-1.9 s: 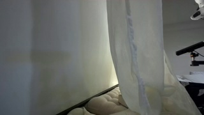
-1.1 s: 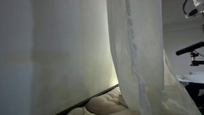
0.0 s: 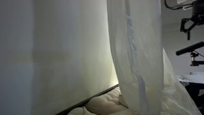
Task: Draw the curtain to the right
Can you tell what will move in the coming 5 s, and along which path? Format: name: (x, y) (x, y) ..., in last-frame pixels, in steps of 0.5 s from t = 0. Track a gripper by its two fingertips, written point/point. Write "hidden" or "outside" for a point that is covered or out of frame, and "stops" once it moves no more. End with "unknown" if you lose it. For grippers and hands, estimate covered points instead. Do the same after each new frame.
gripper: (189, 40)/outside (201, 31)/outside (201, 28)/outside (202, 30)/outside (201, 39)/outside (163, 47)/(190, 53) (163, 62)/(189, 66) (167, 70)/(194, 72) (167, 71)/(195, 73) (163, 92)/(189, 94) (155, 102)/(178, 104)

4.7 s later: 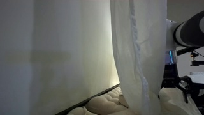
white sheer curtain: (148, 62) (143, 62) (138, 62) (135, 63) (136, 63) (138, 62) (140, 61) (147, 59) (152, 57) (152, 56) (152, 54)
gripper: (160, 100)/(184, 102) (150, 99)/(171, 102) (140, 94)/(160, 99) (136, 90)/(154, 97) (146, 97)/(161, 101) (153, 99)/(156, 99) (153, 83)/(153, 83) (157, 52)/(157, 52) (163, 40)/(163, 41) (163, 41)/(163, 41) (151, 30)/(151, 30)

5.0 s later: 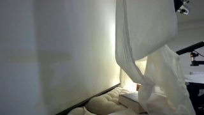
white sheer curtain: (152, 54) (150, 47) (147, 40) (143, 36) (135, 38) (124, 38) (122, 34) (129, 33) (134, 34) (130, 34) (129, 35)
gripper: (151, 30)/(151, 30) (145, 7)/(145, 7) (145, 2)/(145, 3) (142, 7)/(142, 7) (135, 16)/(135, 17) (128, 17)/(128, 18) (129, 12)/(129, 12) (134, 14)/(134, 14) (134, 14)/(134, 14) (133, 15)/(133, 15) (134, 17)/(134, 17)

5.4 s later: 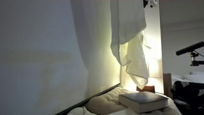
white sheer curtain: (130, 38) (130, 41) (127, 46) (125, 48) (123, 49) stops
gripper: (133, 21)/(133, 22) (137, 22)/(136, 23) (139, 21)/(138, 22) (140, 19)/(139, 20) (138, 17)/(138, 19) (141, 23)/(144, 25) (142, 22)/(145, 24) (141, 26)/(145, 28) (139, 36)/(147, 37) (140, 45)/(152, 43) (140, 49)/(153, 46)

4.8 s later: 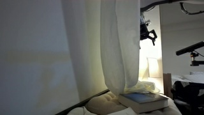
gripper: (140, 49)/(153, 46) (140, 49)/(153, 45) (142, 54)/(155, 49) (144, 60)/(155, 55) (143, 59)/(152, 52) (139, 57)/(147, 49) (131, 57)/(138, 48) (123, 58)/(130, 51) (123, 58)/(130, 50) (117, 56)/(124, 49) (114, 52)/(122, 46)

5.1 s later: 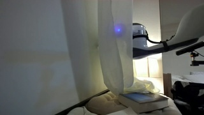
white sheer curtain: (119, 50) (119, 50) (119, 50) (118, 50) (119, 50) (118, 50) (131, 49) (137, 49) (129, 52) (124, 53) (124, 53)
gripper: (114, 52)/(122, 46) (114, 52)/(122, 46) (107, 59)/(115, 53) (99, 62)/(107, 58) (92, 68)/(99, 65) (79, 66)/(86, 62) (92, 64)/(92, 58) (119, 37)/(113, 32) (127, 26)/(126, 22) (123, 49)/(124, 43) (126, 73)/(124, 63)

